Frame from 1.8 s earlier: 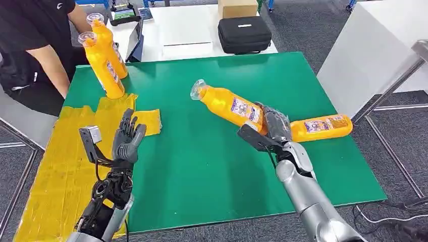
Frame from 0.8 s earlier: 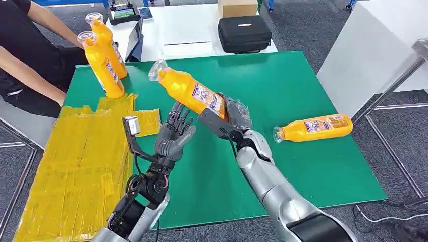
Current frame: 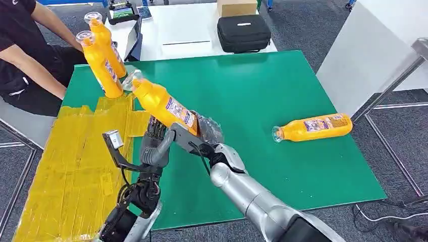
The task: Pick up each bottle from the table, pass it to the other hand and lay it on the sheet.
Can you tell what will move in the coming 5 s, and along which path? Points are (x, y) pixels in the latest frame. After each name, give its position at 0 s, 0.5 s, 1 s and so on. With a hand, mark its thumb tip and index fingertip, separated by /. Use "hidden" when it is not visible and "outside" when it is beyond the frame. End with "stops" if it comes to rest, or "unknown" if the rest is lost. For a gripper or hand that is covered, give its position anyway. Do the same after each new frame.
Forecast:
orange detergent bottle: (165, 107) (151, 126) (140, 142) (141, 141) (141, 139) (129, 129) (116, 118) (123, 137) (130, 142) stops
left robot hand: (173, 131)/(159, 110) (160, 133)/(148, 116) (150, 135)/(141, 121) (152, 134)/(146, 121) (152, 133)/(144, 122) (140, 133)/(133, 111) (127, 132)/(123, 100) (135, 147)/(134, 121) (141, 149)/(143, 119) (147, 136)/(139, 113) (114, 130)/(105, 112)
right robot hand: (183, 129)/(191, 111) (172, 146)/(177, 126) (163, 160)/(166, 138) (163, 160)/(166, 137) (164, 159)/(167, 136) (190, 147)/(200, 120) (217, 135)/(233, 104) (240, 125)/(258, 94) (249, 127)/(267, 95) (257, 139)/(280, 104) (320, 159)/(365, 121)

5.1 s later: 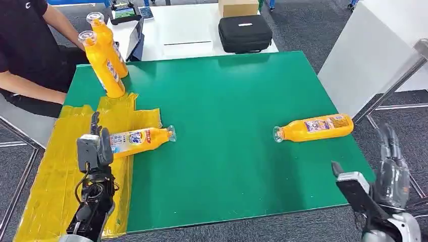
orange detergent bottle: (131, 142) (131, 142) (110, 130) (84, 112) (55, 73) (80, 46) stops
left robot hand: (106, 130)/(97, 112) (86, 138)/(79, 118) (95, 132)/(90, 110) (102, 126)/(98, 103) (102, 124)/(99, 102) (103, 124)/(100, 102) (102, 121)/(100, 99) (101, 120)/(99, 97) (99, 119)/(97, 97) stops
right robot hand: (335, 164)/(386, 124) outside outside outside outside (385, 131)/(409, 108) (342, 123)/(356, 96) (317, 119)/(328, 92) (308, 127)/(315, 98) (305, 142)/(308, 109) (304, 149)/(304, 116)
human hand: outside (60, 63)/(77, 67) (70, 92)/(74, 103) (74, 110)/(72, 127) (63, 84)/(73, 99) (77, 59)/(83, 67) (68, 61)/(73, 67) outside outside outside outside

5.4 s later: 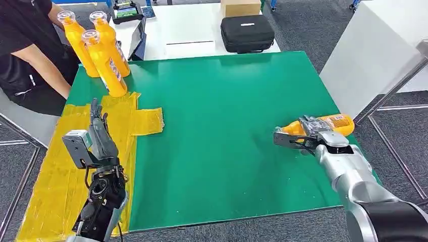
orange detergent bottle: (315, 128) (317, 130) (320, 136) (319, 138) (318, 139) (280, 137) (266, 132) (252, 122) (229, 120) (213, 114) (209, 84)
left robot hand: (98, 120)/(95, 98) (96, 120)/(94, 99) (92, 124)/(90, 100) (89, 124)/(88, 100) (87, 123)/(87, 100) (104, 116)/(108, 90) (118, 113)/(123, 87) (126, 112)/(132, 85) (128, 111)/(134, 83) (122, 112)/(125, 86) (110, 118)/(107, 102)
right robot hand: (303, 151)/(300, 118) (304, 145)/(302, 119) (306, 149)/(303, 125) (305, 150)/(302, 126) (304, 150)/(300, 126) (269, 148)/(266, 124) (256, 143)/(253, 119) (242, 134)/(239, 108) (221, 132)/(217, 106) (206, 126)/(204, 100) (204, 97)/(203, 69)

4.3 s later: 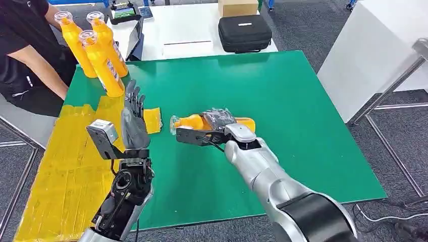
orange detergent bottle: (214, 126) (211, 96) (206, 69) (196, 55) (187, 43) (199, 35) (210, 33) (203, 44) (185, 54) (179, 65) (179, 70)
left robot hand: (127, 110)/(132, 80) (115, 116)/(114, 96) (110, 121)/(102, 108) (138, 121)/(115, 105) (159, 119)/(124, 100) (157, 106)/(120, 88) (157, 102)/(119, 83) (162, 102)/(121, 82) (177, 115)/(140, 93) (183, 118)/(146, 94) (185, 116)/(148, 92)
right robot hand: (207, 138)/(204, 112) (205, 109)/(203, 81) (201, 83)/(202, 53) (192, 70)/(196, 39) (183, 58)/(190, 26) (185, 49)/(214, 20) (195, 40)/(226, 24) (189, 48)/(223, 34) (172, 61)/(203, 44) (167, 72)/(196, 53) (168, 76)/(196, 58)

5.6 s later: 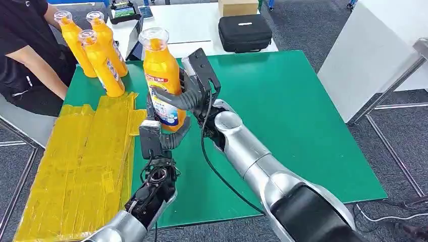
orange detergent bottle: (164, 83) (158, 89) (158, 95) (157, 98) (158, 99) (155, 100) (150, 98) (145, 96) (140, 95) (127, 97) (120, 116)
left robot hand: (188, 118)/(150, 94) (187, 118)/(148, 98) (185, 120)/(150, 102) (185, 121)/(153, 104) (185, 122)/(154, 105) (184, 122)/(153, 104) (181, 122)/(150, 104) (175, 118)/(146, 103) (170, 116)/(141, 102) (154, 118)/(127, 103) (112, 134)/(108, 105)
right robot hand: (153, 90)/(179, 70) (147, 98)/(171, 76) (146, 102)/(169, 80) (146, 105)/(167, 82) (146, 107)/(166, 84) (142, 103)/(163, 82) (146, 93)/(160, 79) (154, 67)/(158, 47) (176, 36)/(173, 12) (240, 28)/(239, 1) (306, 63)/(305, 26)

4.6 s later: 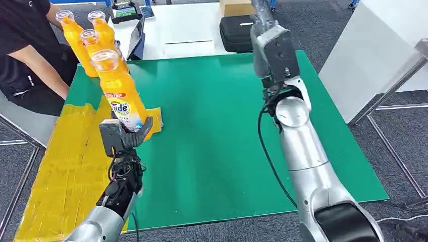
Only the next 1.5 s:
orange detergent bottle: (124, 98) (119, 121) (118, 135) (118, 143)
left robot hand: (150, 118)/(123, 103) (102, 138)/(104, 106) (101, 151)/(107, 119) (100, 158)/(109, 128)
right robot hand: (254, 28)/(255, 0) (318, 72)/(317, 33) (316, 80)/(312, 43) (315, 85)/(310, 49)

